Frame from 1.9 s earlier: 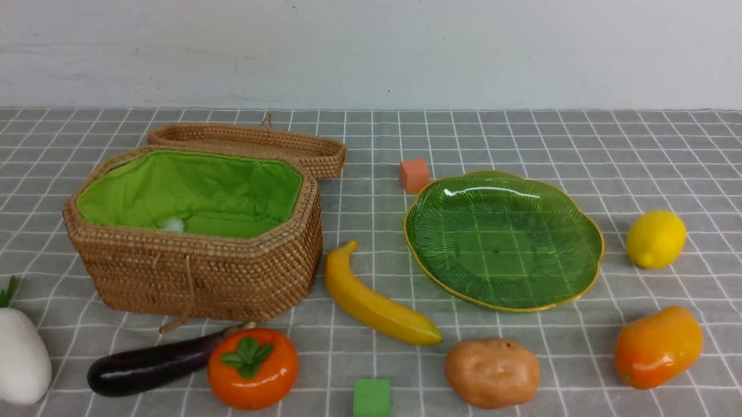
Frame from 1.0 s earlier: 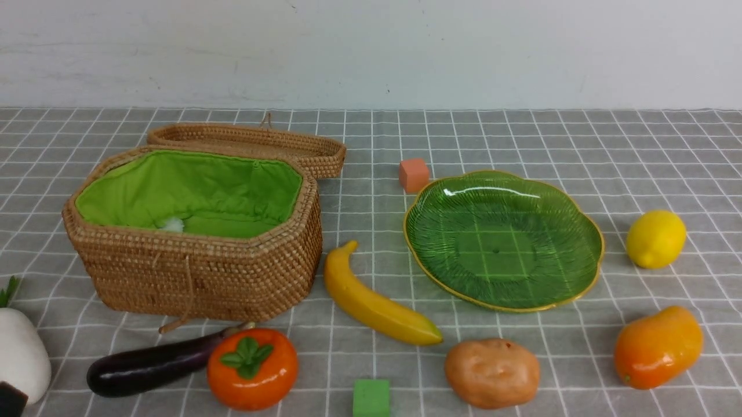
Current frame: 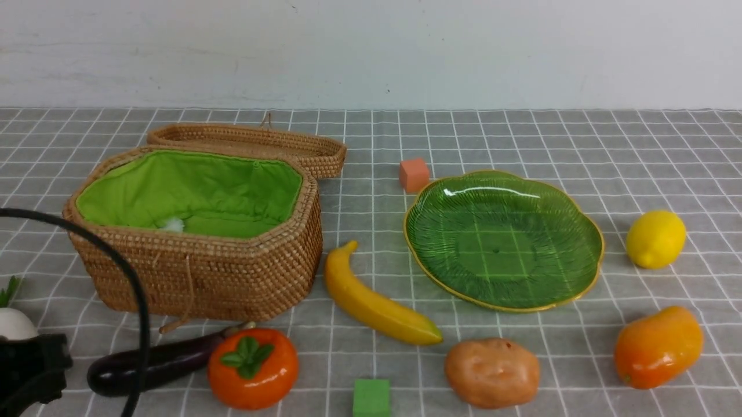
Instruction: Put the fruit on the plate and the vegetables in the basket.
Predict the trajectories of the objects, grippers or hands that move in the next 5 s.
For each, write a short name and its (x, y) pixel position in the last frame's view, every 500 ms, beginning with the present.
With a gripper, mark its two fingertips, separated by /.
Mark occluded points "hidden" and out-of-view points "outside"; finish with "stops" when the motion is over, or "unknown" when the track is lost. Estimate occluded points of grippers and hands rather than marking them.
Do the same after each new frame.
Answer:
white radish: (17, 352) (17, 352) (17, 352) (79, 276) (140, 199) (192, 149) (207, 204) (216, 237) stops
purple eggplant: (162, 363) (162, 363) (162, 363) (162, 363) (162, 363) (162, 363) (162, 363) (162, 363) (163, 362) (157, 352) (132, 266)
robot's left gripper: (49, 376)/(49, 376) (5, 366)/(5, 366) outside/(12, 354) outside/(48, 341) outside/(21, 201) (186, 141)/(206, 184) (175, 153)/(199, 204) (130, 354)/(130, 355) (145, 335)/(168, 383) (149, 351)/(160, 384) (67, 324)/(79, 364)

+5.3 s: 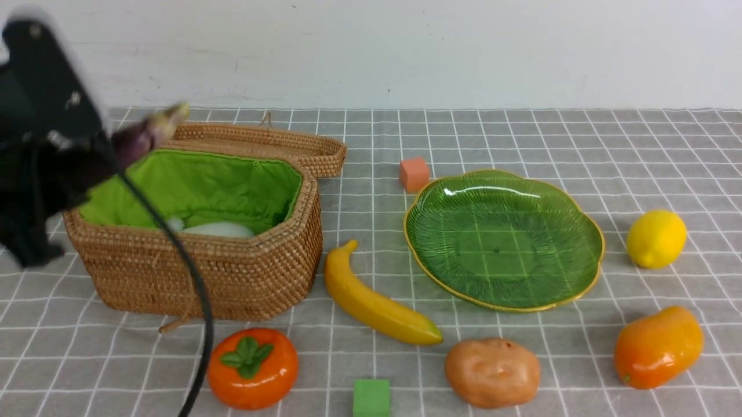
purple eggplant: (107, 159) (204, 192) (216, 208) (225, 220) (225, 220) (225, 220) (225, 220) (225, 220) (225, 220) (225, 220) hidden
orange persimmon: (253, 368) (253, 368) (253, 368) (253, 368) hidden hidden hidden hidden hidden hidden (471, 254)
robot's left gripper: (54, 151)/(79, 195) (159, 147)/(178, 201) (156, 174)/(179, 187) (265, 356)/(272, 364) (251, 361)/(297, 414) (255, 340)/(292, 381) (253, 336)/(296, 382) (250, 343)/(287, 388) (237, 347)/(271, 384) (372, 288)/(418, 325) (488, 218)/(522, 248)
robot's right gripper: outside (735, 275)/outside outside outside outside outside outside outside outside outside outside

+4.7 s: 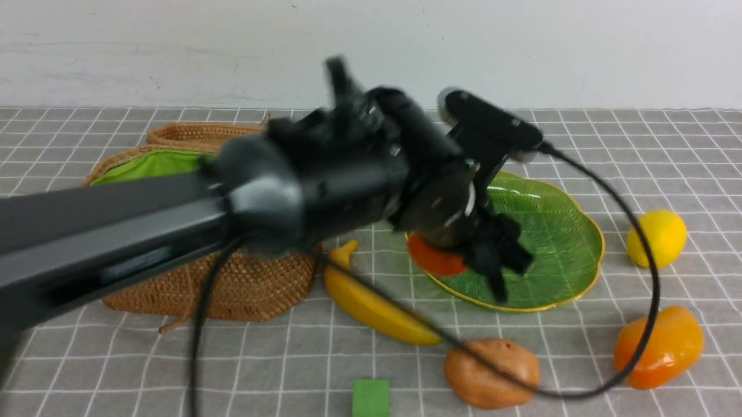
orange persimmon: (444, 243) (488, 261) (509, 271) (495, 271) (489, 271) (489, 271) (494, 271) (499, 270) (506, 268) (500, 267) (494, 265)
yellow banana: (373, 303) (373, 303) (373, 303) (373, 303) (389, 285) (416, 255) (424, 232) (436, 236) (454, 245) (453, 233) (452, 231)
robot's left gripper: (447, 222)/(491, 252) (487, 227)/(522, 264) (436, 218)/(458, 256) (401, 296)/(396, 343) (399, 311)/(394, 337) (423, 266)/(413, 295) (456, 252)/(439, 275) (464, 249)/(445, 278) (473, 247)/(452, 281) (447, 224)/(447, 224) (254, 261)/(254, 261)
robot's right gripper: outside outside outside outside outside outside outside outside outside outside (586, 388)/(598, 368)

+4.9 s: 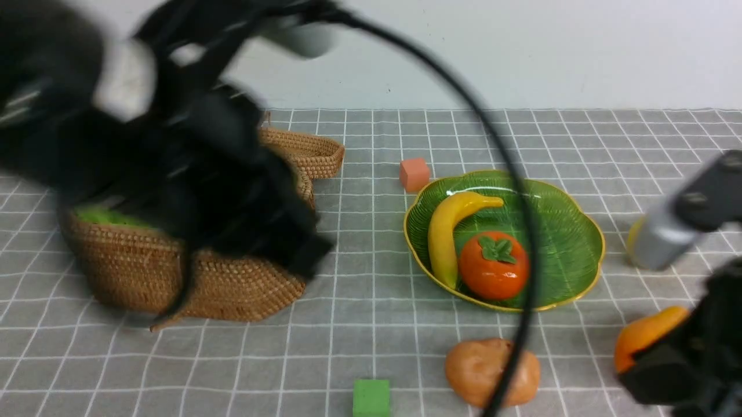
brown potato: (493, 373) (493, 373) (491, 368) (492, 371) (352, 236) (210, 100) (216, 124) (211, 120) (209, 134) (214, 149) (209, 142)
robot's left gripper: (311, 217)/(311, 217) (90, 362)/(90, 362) (65, 360)/(65, 360) (65, 360)/(65, 360) outside outside outside outside stops
robot's right gripper: (643, 386)/(655, 369) (496, 405)/(515, 343) (491, 402)/(496, 339) (488, 400)/(495, 340) (404, 276)/(440, 226) (188, 131)/(230, 97) (206, 129)/(248, 93) (204, 143)/(242, 103) (204, 164)/(238, 116) (208, 177)/(243, 131) (206, 169)/(245, 132)

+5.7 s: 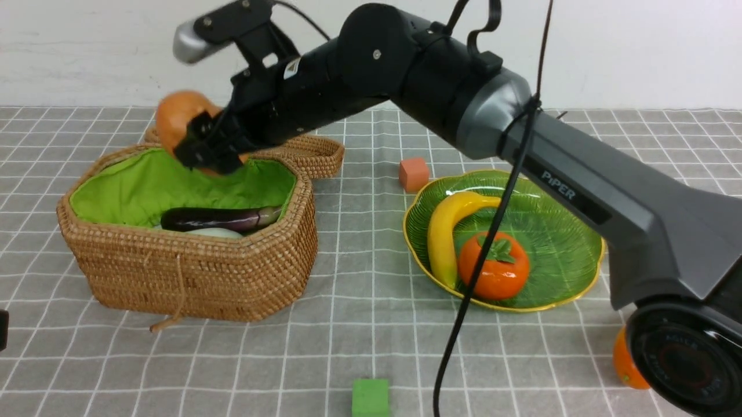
brown potato: (201, 132) (205, 133) (210, 134) (219, 141) (231, 150) (213, 158) (199, 150) (223, 155) (228, 163) (224, 149) (213, 148)
robot's left gripper: outside outside (5, 302)/(5, 302) (9, 293)/(9, 293) (4, 284)/(4, 284) (2, 264)/(2, 264) outside stops
robot's right gripper: (185, 152)/(230, 120) (181, 159)/(226, 129) (186, 149)/(237, 124) (197, 162)/(247, 135) (211, 164)/(256, 134) (201, 183)/(241, 152) (194, 180)/(229, 143) (213, 179)/(256, 144) (213, 181)/(254, 152) (207, 162)/(253, 130) (195, 146)/(242, 123)

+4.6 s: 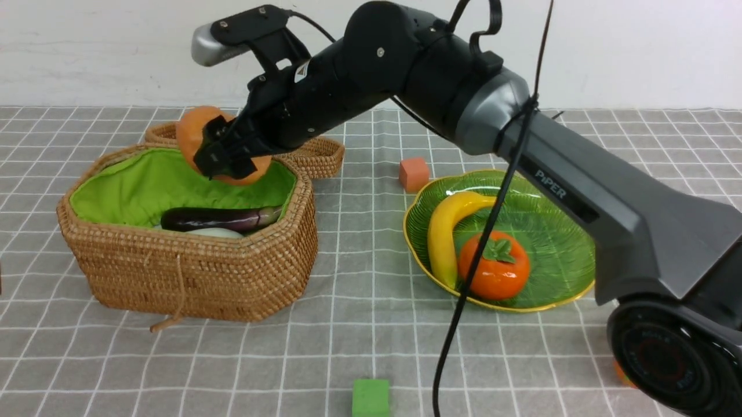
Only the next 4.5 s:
brown potato: (223, 145) (211, 149) (216, 173) (216, 172) (221, 147) (221, 148) (210, 152) (217, 180) (236, 222) (234, 226)
robot's right gripper: (203, 162)/(251, 133) (192, 164)/(240, 144) (197, 188)/(246, 181) (198, 196)/(246, 182) (184, 72)/(239, 49) (195, 131)/(244, 104) (187, 156)/(233, 126) (191, 158)/(231, 127) (305, 72)/(319, 64) (371, 19)/(381, 16)

